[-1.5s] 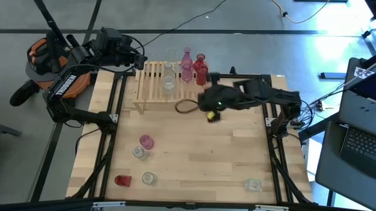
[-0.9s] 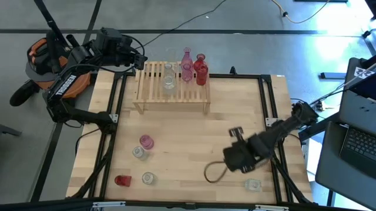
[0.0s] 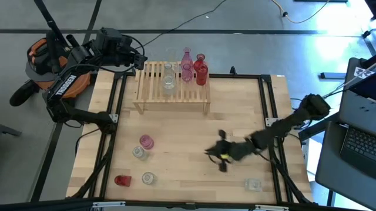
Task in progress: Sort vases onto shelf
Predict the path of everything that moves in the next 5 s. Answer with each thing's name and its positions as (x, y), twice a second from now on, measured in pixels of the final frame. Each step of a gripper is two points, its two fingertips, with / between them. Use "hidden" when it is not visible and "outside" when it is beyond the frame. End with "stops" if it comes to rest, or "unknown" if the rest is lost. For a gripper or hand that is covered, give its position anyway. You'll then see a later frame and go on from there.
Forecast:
short pink glass vase: (146, 142) (146, 142) (146, 142) (146, 142) (146, 142) (148, 141) (151, 141) (154, 138) (159, 132) (165, 134) (168, 135)
slender clear glass vase: (140, 154) (140, 154) (140, 154) (140, 154) (140, 154) (141, 154) (142, 155) (139, 155) (129, 153) stops
robot's left gripper: (142, 56)/(147, 58) (142, 56)/(147, 58) (142, 56)/(147, 58) (145, 67)/(150, 69) (137, 104)/(141, 108) (130, 132)/(133, 137) (134, 138)/(137, 143) (150, 134)/(153, 139) (147, 123)/(151, 128) (160, 127)/(163, 132) (160, 132)/(163, 136)
robot's right gripper: (206, 152)/(206, 152) (175, 134)/(175, 134) (154, 138)/(154, 136) (150, 140)/(149, 134) (151, 139)/(151, 131) (153, 142)/(152, 135) (157, 147)/(157, 140) (168, 141)/(168, 134) (169, 134)/(170, 127) (163, 130)/(164, 123) (163, 134)/(164, 129)

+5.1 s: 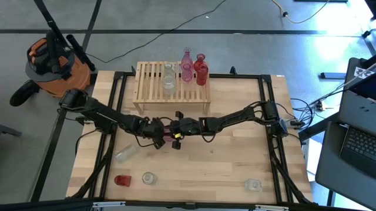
short pink glass vase: (168, 135) (174, 120) (181, 105) (185, 93) (185, 89) stops
slender clear glass vase: (127, 153) (127, 153) (127, 153) (127, 153) (127, 153) (127, 153) (127, 153) hidden hidden (133, 161) (143, 117)
robot's left gripper: (160, 132)/(163, 137) (156, 131)/(159, 135) (149, 125)/(153, 128) (149, 124)/(153, 127) (149, 124)/(153, 127) (149, 124)/(153, 127) (132, 145)/(136, 149) (127, 149)/(131, 154) (127, 156)/(133, 163) (140, 152)/(146, 157) (149, 110)/(155, 117)
robot's right gripper: (163, 133)/(163, 131) (164, 132)/(164, 130) (176, 106)/(177, 103) (182, 86)/(184, 83) (181, 84)/(185, 79) (178, 81)/(183, 73) (170, 103)/(173, 93) (171, 113)/(173, 103) (173, 122)/(173, 111) (173, 126)/(173, 115) (179, 116)/(179, 105)

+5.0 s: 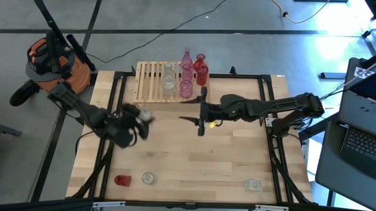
slender clear glass vase: (143, 117) (148, 96) (154, 74) (157, 61) stops
robot's left gripper: (149, 110)/(155, 117) (143, 69)/(150, 74) (154, 53)/(160, 58) (160, 53)/(165, 59) (158, 51)/(164, 57) (153, 46)/(159, 52) (147, 79)/(149, 85) (131, 130)/(131, 134) (130, 156)/(128, 163) (141, 174)/(138, 183) (146, 178)/(146, 187)
robot's right gripper: (179, 116)/(179, 105) (186, 96)/(190, 86) (189, 83)/(194, 73) (191, 81)/(196, 71) (191, 79)/(197, 70) (191, 80)/(196, 70) (190, 82)/(195, 72) (188, 84)/(192, 73) (186, 90)/(189, 79) (185, 102)/(186, 91) (185, 108)/(185, 97)

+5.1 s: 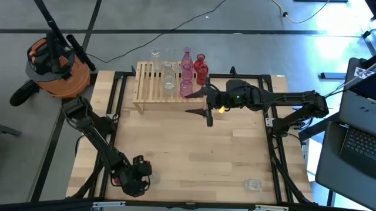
round clear glass vase: (150, 178) (163, 176) (173, 173) (175, 173) (176, 175) (180, 172) stops
robot's left gripper: (150, 176)/(150, 185) (162, 168)/(162, 178) (174, 168)/(173, 178) (182, 164)/(180, 174) (178, 171)/(175, 182) (183, 166)/(180, 176) (183, 169)/(179, 179) (185, 168)/(182, 178) (187, 168)/(184, 178) stops
robot's right gripper: (185, 109)/(185, 98) (186, 116)/(185, 105) (187, 117)/(186, 106) (188, 123)/(187, 113) (189, 125)/(188, 114) (189, 123)/(188, 112) (189, 123)/(189, 112) (190, 123)/(189, 113) (192, 125)/(191, 115) stops

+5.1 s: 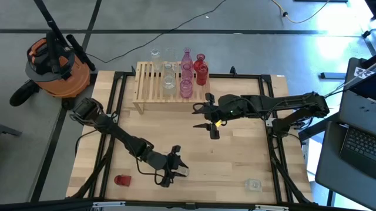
round clear glass vase: (182, 171) (174, 141) (150, 87) (151, 75) stops
robot's left gripper: (188, 169)/(186, 176) (177, 136)/(177, 143) (142, 77)/(146, 82) (149, 60)/(153, 64) (156, 62)/(160, 65) (158, 64)/(162, 68) (155, 62)/(159, 66) (149, 53)/(154, 58) (141, 48)/(146, 52) stops
robot's right gripper: (193, 125)/(192, 115) (191, 123)/(191, 113) (190, 119)/(190, 109) (188, 101)/(190, 91) (188, 97)/(190, 88) (189, 95)/(191, 86) (189, 95)/(191, 86) (188, 95)/(191, 85) (187, 95)/(189, 85) (206, 97)/(206, 86) (243, 147)/(240, 140)

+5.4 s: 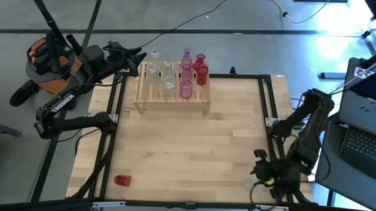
square clear glass vase: (253, 185) (253, 185) (253, 185) (240, 172) (218, 148) (214, 138) (200, 134) (194, 134) (182, 126) (171, 105) (169, 94)
robot's left gripper: (141, 48)/(146, 53) (141, 48)/(146, 52) (143, 51)/(147, 53) (143, 51)/(146, 53) (146, 55)/(148, 56) (150, 65)/(150, 66) (150, 65)/(150, 67) (151, 72)/(150, 74) (148, 80)/(145, 83) (116, 76)/(105, 82) (137, 86)/(129, 91)
robot's right gripper: (253, 182)/(250, 175) (262, 192)/(259, 182) (258, 193)/(256, 182) (236, 181)/(237, 170) (219, 154)/(222, 144) (213, 142)/(216, 132) (199, 138)/(198, 128) (190, 141)/(189, 132) (175, 137)/(172, 129) (161, 111)/(160, 101) (157, 98)/(157, 89)

